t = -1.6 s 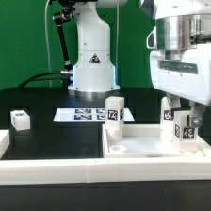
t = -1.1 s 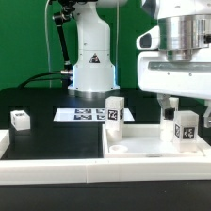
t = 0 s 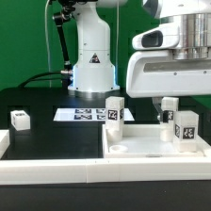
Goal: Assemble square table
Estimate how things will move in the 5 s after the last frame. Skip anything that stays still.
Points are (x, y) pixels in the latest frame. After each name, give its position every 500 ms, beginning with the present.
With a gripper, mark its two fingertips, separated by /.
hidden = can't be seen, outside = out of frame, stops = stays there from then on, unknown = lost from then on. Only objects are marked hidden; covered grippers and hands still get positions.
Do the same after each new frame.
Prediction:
white square tabletop: (152, 143) (150, 143) (148, 143) (145, 142) (140, 142) (135, 141) stops
white table leg: (186, 132) (184, 132) (182, 132) (178, 132) (173, 132) (167, 132) stops
gripper: (169, 122)/(208, 120) (173, 123)/(196, 121) (174, 122)/(192, 122) (168, 122)/(186, 123) (158, 120)/(174, 123) (151, 107)/(189, 112) (142, 102)/(181, 106) (118, 97)/(156, 96) (110, 97)/(147, 95) (89, 103)/(115, 97) (76, 100)/(102, 95)

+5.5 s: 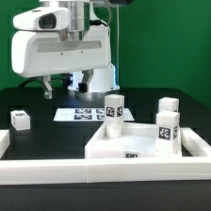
gripper: (53, 98)/(80, 93) (40, 102)/(68, 97) (21, 109)/(49, 105) (14, 110)/(43, 105) (12, 115)/(40, 110) (14, 123)/(42, 117) (19, 124)/(47, 117) (7, 123)/(35, 117) (5, 125)/(33, 119) (8, 126)/(35, 121) (9, 127)/(36, 121)

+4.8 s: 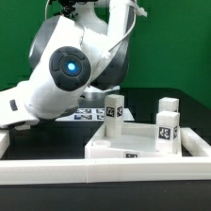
white table leg: (20, 120) (21, 120) (27, 118) (38, 113) (44, 106) (48, 107) (57, 107) (80, 103) (94, 101) (105, 100) (105, 102)
gripper: (10, 127)/(37, 121) (11, 127)/(35, 121) (19, 125)/(31, 123) (33, 117)/(46, 114) (38, 110)/(51, 108) (46, 109)/(60, 107) (52, 106)/(67, 105) (69, 101)/(85, 100) (90, 94)/(106, 94) (100, 95)/(116, 95) (101, 96)/(118, 95)

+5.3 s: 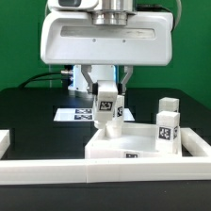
white table leg: (105, 104) (97, 105) (93, 106) (92, 107) (94, 106) (92, 107) (88, 107) (92, 108) (93, 109) (103, 113) (104, 118)
gripper: (96, 93)/(114, 93) (88, 93)/(107, 93) (82, 94)/(101, 94) (82, 96)/(100, 95) (83, 94)/(101, 93) (86, 92)/(104, 92) (79, 90)/(98, 91) (85, 93)/(103, 94) (84, 94)/(102, 95) (97, 98)/(114, 99) (96, 103)/(113, 103)

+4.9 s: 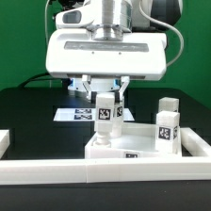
white square tabletop: (135, 141) (135, 141) (133, 141) (126, 141) stops
white table leg: (114, 116) (114, 116) (113, 115) (105, 116) stops
white table leg: (168, 119) (168, 119) (167, 119) (160, 119) stops
white table leg: (167, 132) (167, 132) (165, 132) (159, 132) stops
white table leg: (104, 117) (104, 119) (102, 124) (97, 125) (98, 125) (98, 125) (98, 125) (98, 125) (97, 125) (94, 125) (94, 125)
gripper: (96, 103)/(114, 103) (96, 105)/(113, 106) (95, 111)/(112, 112) (89, 113)/(106, 114) (83, 112)/(113, 115) (77, 108)/(115, 112) (76, 102)/(115, 104) (77, 115)/(115, 114) (76, 117)/(113, 115) (85, 117)/(102, 116) (86, 116)/(102, 117)

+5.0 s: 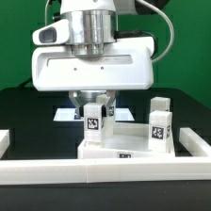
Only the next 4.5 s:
white square tabletop: (128, 141) (133, 141) (136, 141) stops
white table leg: (106, 116) (104, 116) (101, 117) stops
white table leg: (160, 119) (157, 118) (154, 116) (154, 116) (154, 116) (154, 116) (154, 116) (154, 116) (154, 117) (152, 116)
white table leg: (160, 132) (165, 130) (169, 128) (170, 128) (170, 128) (170, 128) (170, 128) (169, 128) (169, 128) (171, 127)
white table leg: (94, 125) (99, 125) (104, 126) (107, 126) (108, 126) (108, 126) (108, 126) (107, 126) (104, 127) (106, 127)
gripper: (86, 116)/(102, 117) (92, 117)/(104, 118) (99, 117)/(107, 119) (93, 116)/(117, 120) (88, 117)/(123, 118) (89, 119)/(127, 118) (88, 120)/(125, 117) (97, 120)/(114, 118) (95, 120)/(112, 120) (99, 119)/(111, 121)

